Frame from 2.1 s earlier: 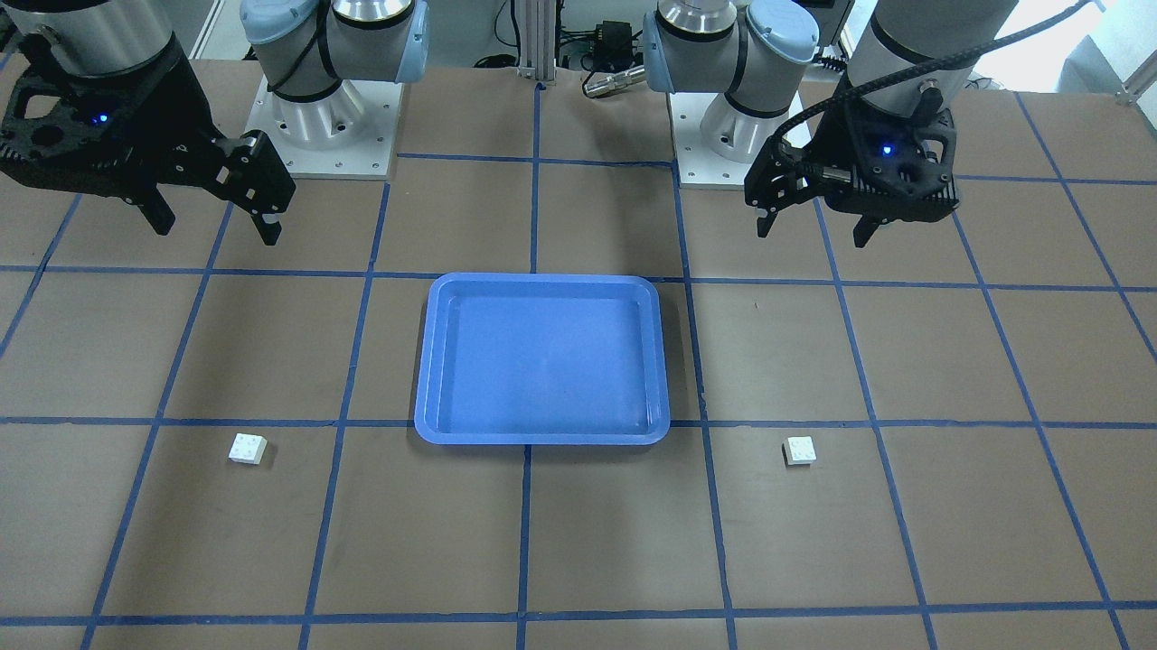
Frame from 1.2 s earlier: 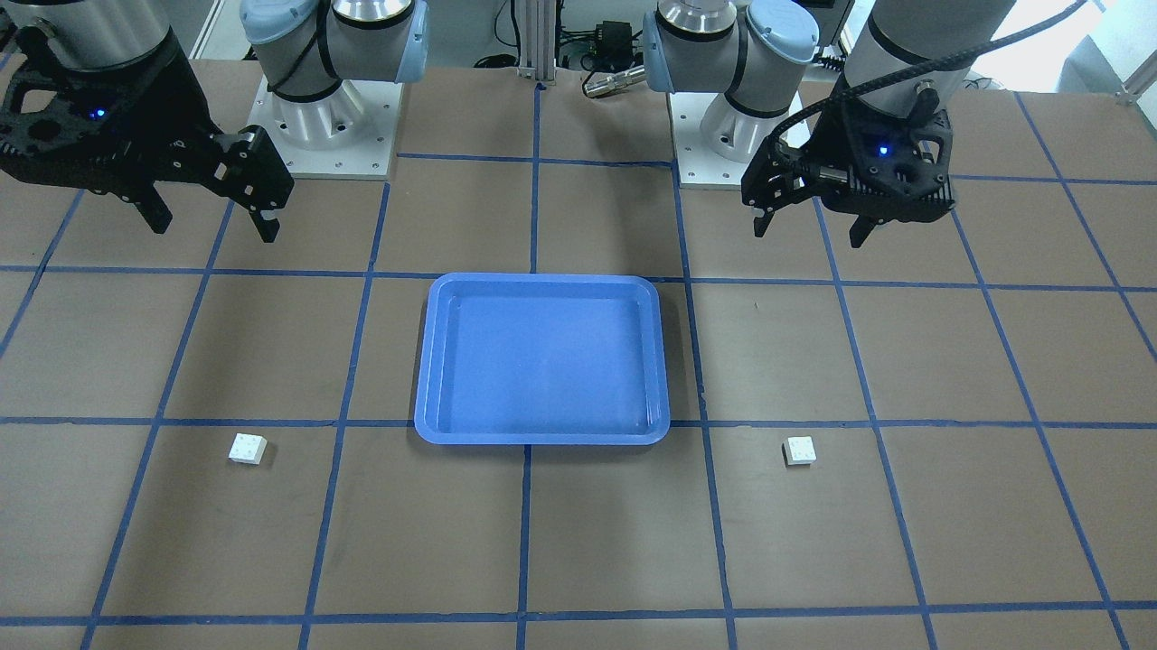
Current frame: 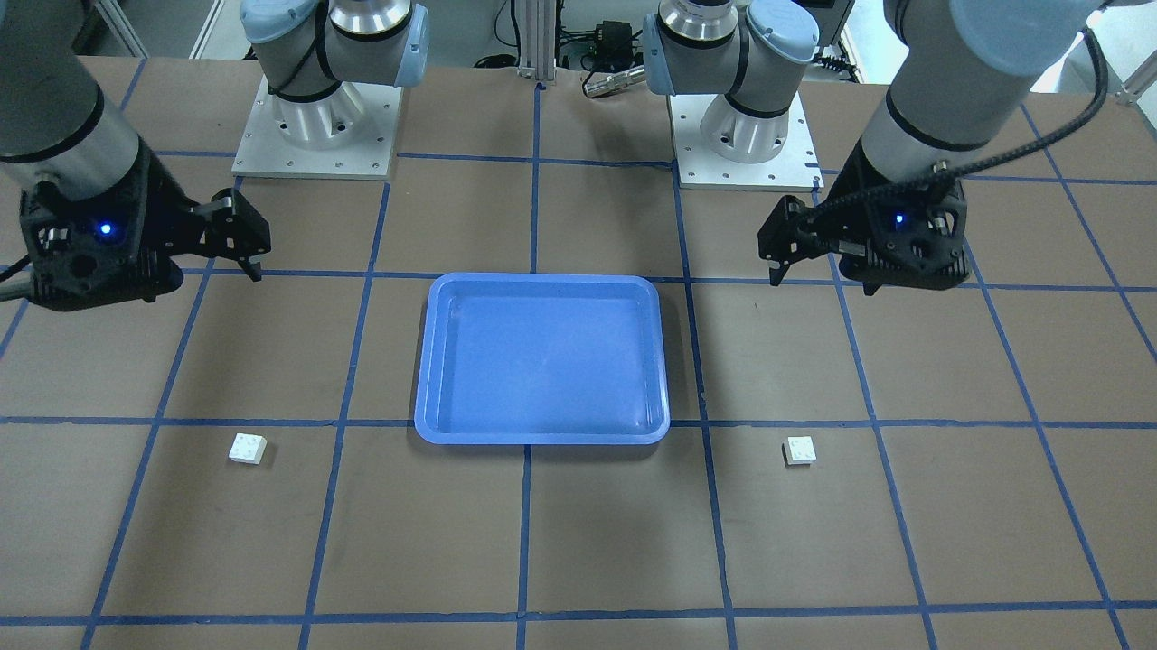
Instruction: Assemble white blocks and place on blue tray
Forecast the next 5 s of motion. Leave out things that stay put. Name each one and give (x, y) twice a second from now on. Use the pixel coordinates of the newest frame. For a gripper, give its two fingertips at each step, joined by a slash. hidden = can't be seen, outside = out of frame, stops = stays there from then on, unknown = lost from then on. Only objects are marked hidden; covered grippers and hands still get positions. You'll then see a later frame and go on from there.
small white block: (248, 448) (248, 448) (248, 448) (248, 448) (248, 448) (248, 448) (248, 448) (248, 447) (249, 445) (252, 435) (284, 407)
small white block: (799, 450) (799, 450) (799, 450) (799, 450) (799, 450) (799, 450) (799, 450) (782, 445) (736, 433) hidden hidden
robot's left gripper: (860, 292)/(776, 283) (881, 403)/(805, 394) (856, 442)/(788, 435) (847, 458)/(781, 451) (838, 459)/(774, 453) (823, 450)/(765, 446) (813, 450)/(773, 448) (810, 452)/(786, 450) (771, 440)/(746, 439) (630, 394)/(604, 394) (571, 367)/(546, 367)
robot's right gripper: (257, 271)/(160, 288) (199, 327)/(117, 377) (165, 344)/(98, 408) (187, 371)/(135, 438) (216, 382)/(180, 448) (236, 390)/(208, 455) (246, 396)/(219, 461) (254, 410)/(231, 468) (258, 425)/(242, 466) (254, 433)/(244, 458) (266, 394)/(258, 419)

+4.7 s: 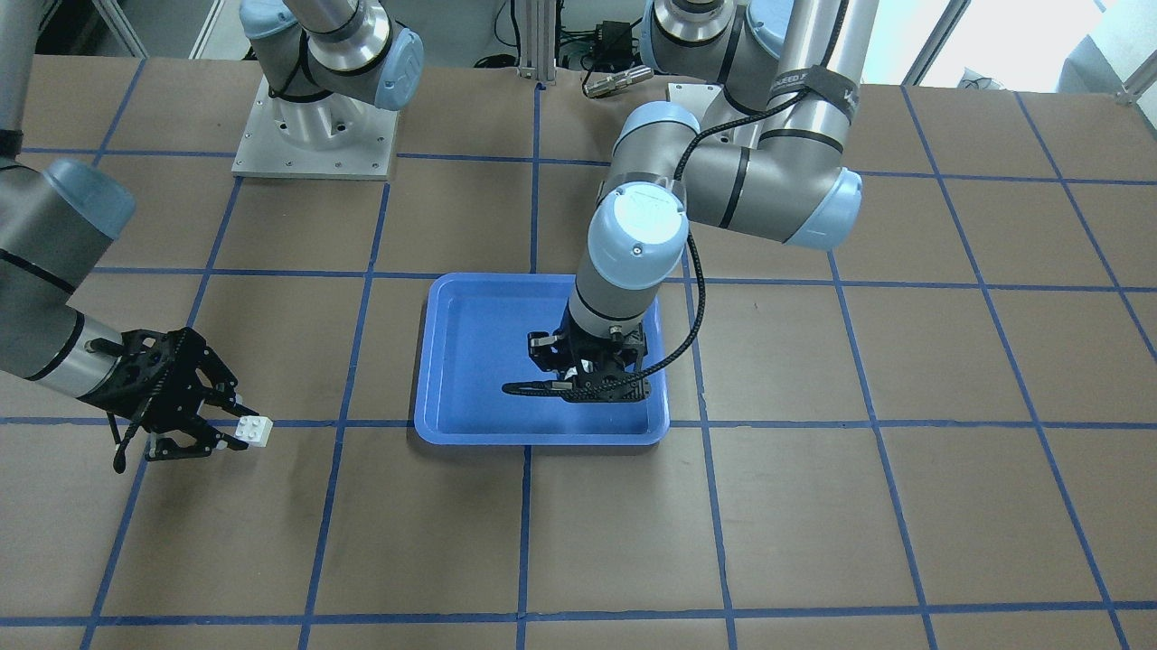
small white block: (253, 430) (305, 392) (357, 355) (399, 341) (435, 331) (460, 329) (486, 327) (496, 335) (505, 343) (513, 349) (518, 351)
robot's left gripper: (589, 376)/(563, 377) (568, 364)/(544, 365) (561, 357)/(538, 358) (574, 347)/(532, 348) (593, 353)/(541, 355) (608, 361)/(577, 361) (582, 350)/(582, 350) (569, 344)/(569, 344) stops
robot's right gripper: (256, 421)/(246, 447) (282, 375)/(276, 401) (354, 347)/(353, 372) (409, 330)/(410, 355) (436, 326)/(437, 350) (467, 327)/(469, 351) (486, 320)/(488, 341) (499, 327)/(501, 348) (507, 341)/(508, 362) (509, 342)/(511, 363) (516, 345)/(518, 366)

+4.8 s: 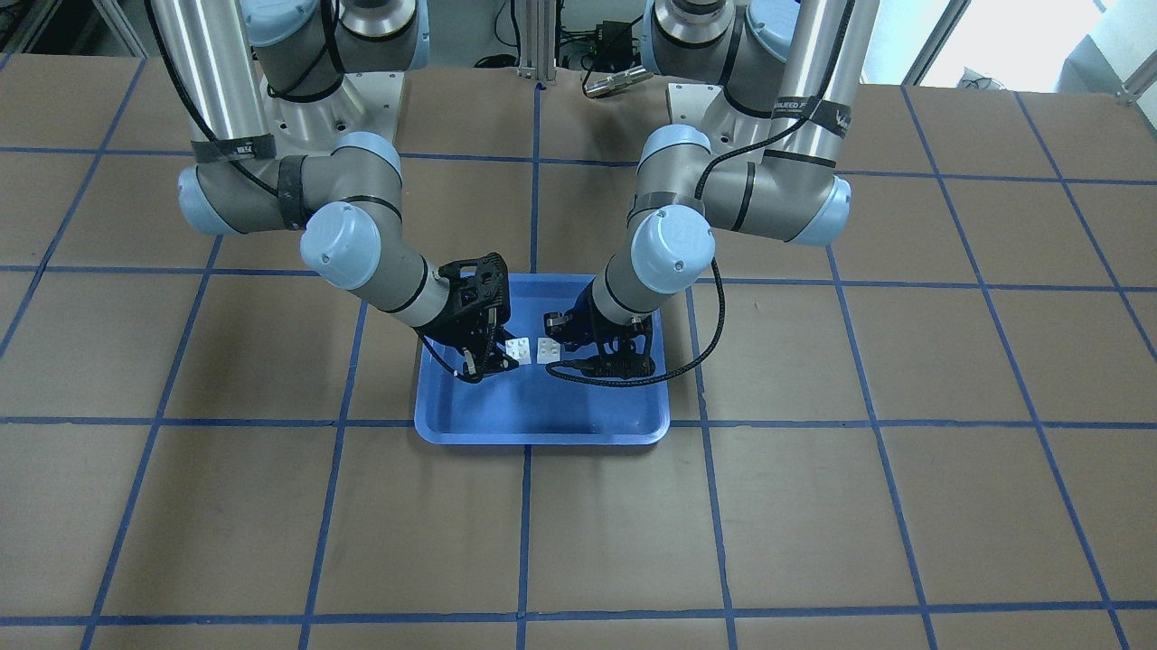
robot's left gripper: (568, 345)/(568, 345) (568, 346)/(568, 346) (568, 347)/(567, 347) (567, 350)/(567, 350) (567, 350)/(567, 350) (568, 349)/(567, 349) (567, 347)/(566, 347) (559, 346)/(559, 346) (557, 349)/(557, 349) (590, 373)/(590, 373) (690, 370)/(689, 370)
robot's right gripper: (514, 343)/(515, 364) (521, 347)/(523, 368) (517, 346)/(519, 367) (518, 345)/(520, 366) (514, 328)/(518, 378) (509, 320)/(511, 375) (474, 298)/(468, 364) (414, 234)/(397, 309) (370, 181)/(336, 258) (332, 136)/(278, 205) (307, 145)/(222, 196)

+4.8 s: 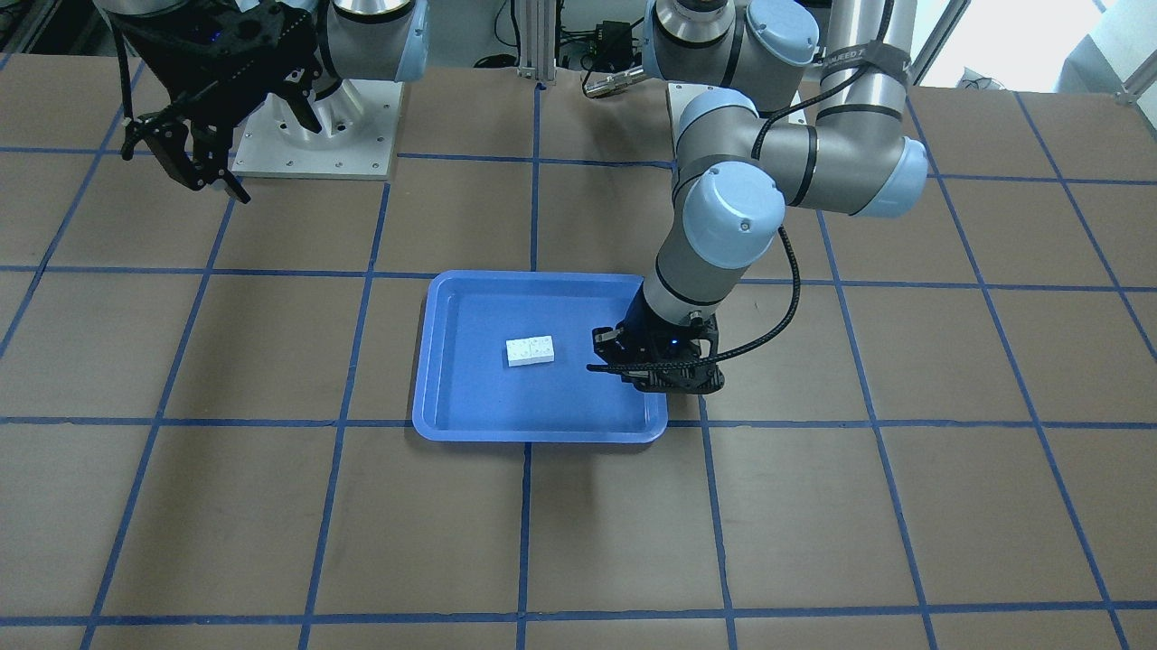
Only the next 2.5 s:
robot's left gripper: (651, 374)/(651, 374) (763, 343)/(762, 343) (834, 284)/(778, 280) (862, 263)/(771, 255) stops
robot's right gripper: (311, 136)/(238, 195) (278, 183)/(173, 213) (271, 201)/(162, 211) (280, 197)/(179, 193) (278, 211)/(177, 204) (277, 220)/(175, 213)

